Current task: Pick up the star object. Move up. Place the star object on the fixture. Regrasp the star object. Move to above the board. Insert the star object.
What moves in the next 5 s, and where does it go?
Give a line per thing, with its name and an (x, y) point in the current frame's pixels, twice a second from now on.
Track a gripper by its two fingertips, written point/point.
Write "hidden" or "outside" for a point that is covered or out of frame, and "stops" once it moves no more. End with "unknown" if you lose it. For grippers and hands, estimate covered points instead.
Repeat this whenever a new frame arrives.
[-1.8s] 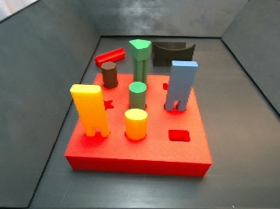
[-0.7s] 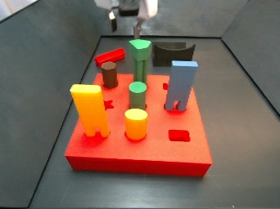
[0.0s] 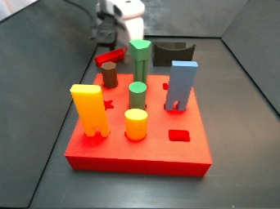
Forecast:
red star peg: (110, 58) (110, 58) (113, 57) (113, 55) (113, 44) (112, 31) (109, 10) (111, 0) (128, 0) (145, 0) (157, 0)
gripper: (128, 61)/(114, 52) (121, 61)/(115, 57) (124, 60)/(118, 56) (124, 60)/(118, 56) (124, 47)/(118, 43) (124, 34)/(117, 31) (123, 15)/(116, 12) (128, 2)/(119, 1) outside outside (163, 0)/(150, 1)

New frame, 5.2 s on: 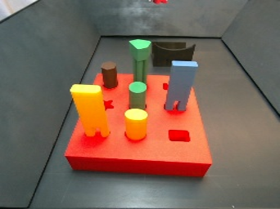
red star peg: (160, 0) (166, 0) (173, 3) (175, 16) (174, 35) (174, 44) stops
gripper: (165, 2)/(152, 2) (172, 2)/(159, 2) (180, 3)/(168, 3) (178, 27)/(166, 27) (177, 45)/(166, 45) (182, 53)/(162, 52) (187, 40)/(162, 40) (191, 22)/(164, 21) (198, 5)/(167, 2) (200, 2)/outside (199, 2)/outside

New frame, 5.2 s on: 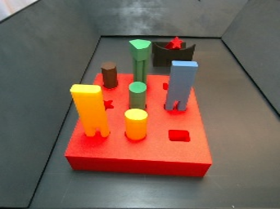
red star peg: (173, 46) (173, 46) (173, 46) (173, 46) (173, 46) (173, 46) (173, 46) (173, 43) (174, 28) hidden hidden
gripper: (198, 1)/outside outside outside outside (188, 21)/(160, 21) (185, 38)/(159, 39) (185, 46)/(160, 47) (178, 46)/(167, 46) (181, 28)/(168, 29) (183, 2)/(170, 3) outside

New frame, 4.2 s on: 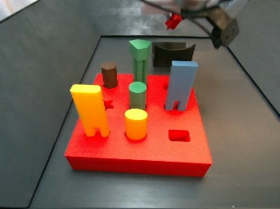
red star peg: (175, 20) hidden hidden hidden hidden hidden hidden (107, 27) (107, 41) (107, 60) (109, 78)
gripper: (182, 18)/(169, 19) outside outside outside outside outside outside (123, 1)/outside (122, 42)/(101, 38) (118, 64)/(100, 59) (121, 82)/(104, 76)

